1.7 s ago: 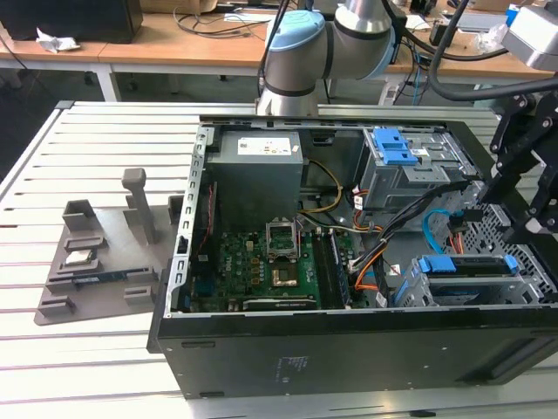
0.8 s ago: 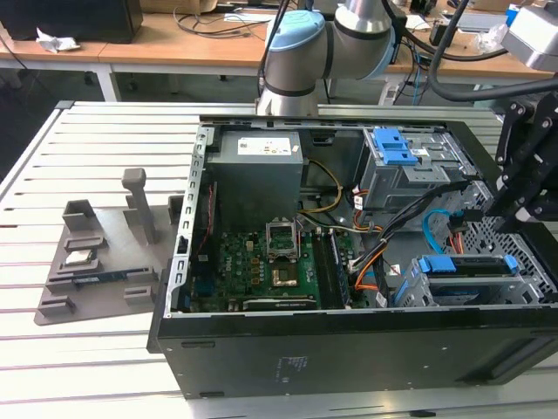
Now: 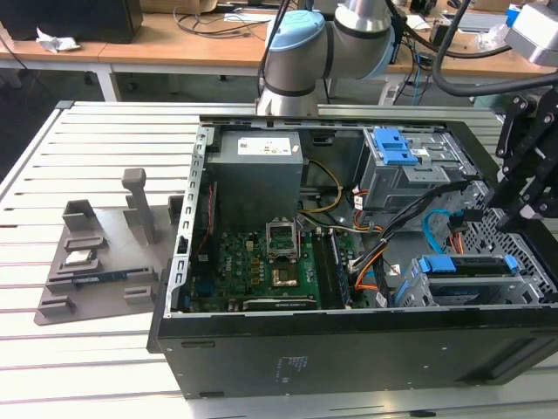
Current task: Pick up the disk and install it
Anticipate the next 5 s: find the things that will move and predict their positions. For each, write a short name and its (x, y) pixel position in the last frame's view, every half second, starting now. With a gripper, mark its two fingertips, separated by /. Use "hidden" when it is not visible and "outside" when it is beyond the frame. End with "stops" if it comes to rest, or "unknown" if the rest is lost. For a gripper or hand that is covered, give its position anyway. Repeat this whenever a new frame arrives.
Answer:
black power connector with red wires: (472, 215) (472, 215) (472, 215) (472, 215) (472, 215) (472, 215) (472, 215) (472, 215) (472, 217) (476, 226) (480, 235)
gripper: (501, 205)/(514, 225) (507, 188)/(519, 205) (501, 179)/(512, 195) (491, 183)/(502, 199) (483, 193)/(493, 209) (475, 202)/(484, 218) (473, 206)/(483, 222) (476, 212)/(479, 216) (477, 212)/(479, 216) (485, 225)/(487, 229) (492, 239)/(495, 244)

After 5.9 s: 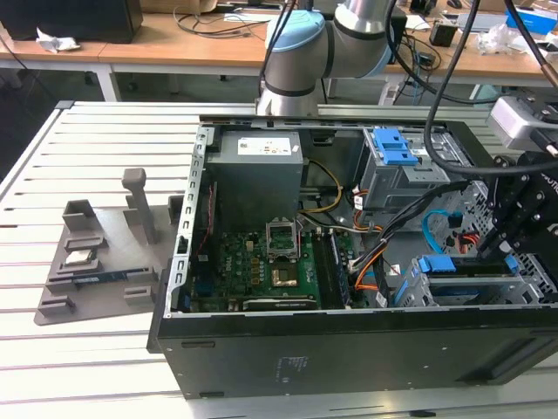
gripper: (493, 248)/(496, 253) (492, 251)/(495, 256) (491, 252)/(494, 257) (496, 241)/(502, 252) (507, 231)/(510, 234) (517, 222)/(517, 222) (517, 222)/(517, 222) (516, 220)/(518, 223) (507, 209)/(520, 228) (471, 207)/(482, 225) (455, 207)/(464, 224)

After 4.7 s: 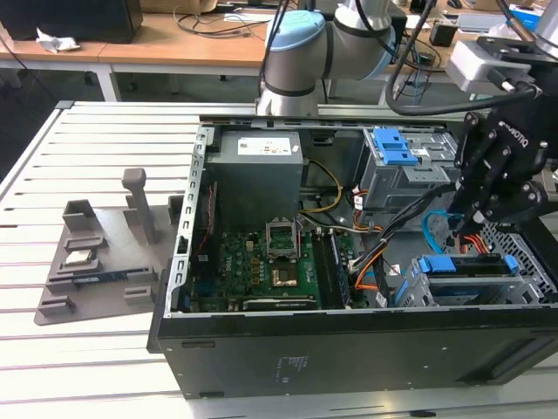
blue SATA cable with black plug: (441, 227) (442, 229) (443, 230) (444, 232) (446, 233) (449, 235) (453, 236) stops
gripper: (463, 210)/(473, 228) (451, 206)/(461, 223) (450, 208)/(459, 223) (454, 215)/(456, 219) (462, 234)/(464, 238) (467, 240)/(469, 244) (474, 242)/(476, 246) (475, 244)/(478, 248) (475, 246)/(477, 250) (475, 248)/(477, 252) (474, 250)/(477, 255)

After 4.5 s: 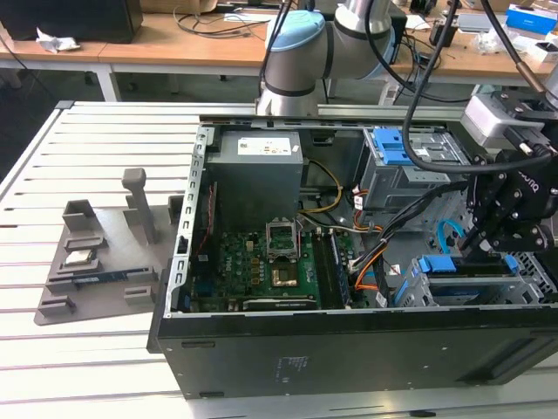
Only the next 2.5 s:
gripper: (475, 248)/(477, 252) (474, 250)/(477, 255) (474, 252)/(476, 256) (476, 240)/(484, 253) (494, 222)/(494, 222) (495, 221)/(495, 221)

